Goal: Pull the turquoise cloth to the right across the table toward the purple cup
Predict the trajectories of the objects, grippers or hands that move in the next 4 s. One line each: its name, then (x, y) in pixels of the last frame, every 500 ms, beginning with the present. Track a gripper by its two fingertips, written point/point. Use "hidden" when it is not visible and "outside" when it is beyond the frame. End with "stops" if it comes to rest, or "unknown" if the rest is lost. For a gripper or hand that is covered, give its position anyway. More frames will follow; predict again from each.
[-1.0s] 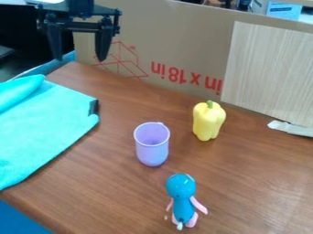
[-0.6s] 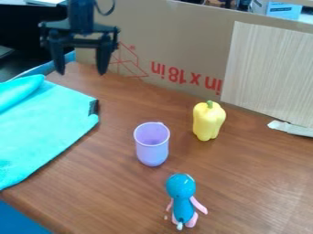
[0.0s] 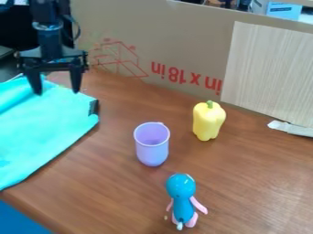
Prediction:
turquoise cloth: (35, 124) (35, 124) (35, 124) (39, 123) (44, 122) (50, 121) (57, 125) (65, 130) (72, 135)
black robot gripper: (39, 94)/(76, 93) (31, 110)/(66, 106) (34, 123)/(67, 118) (44, 127)/(76, 122) (58, 125)/(90, 122) (72, 124)/(103, 121) (80, 118)/(111, 115) (86, 110)/(117, 107) (92, 103)/(123, 99)

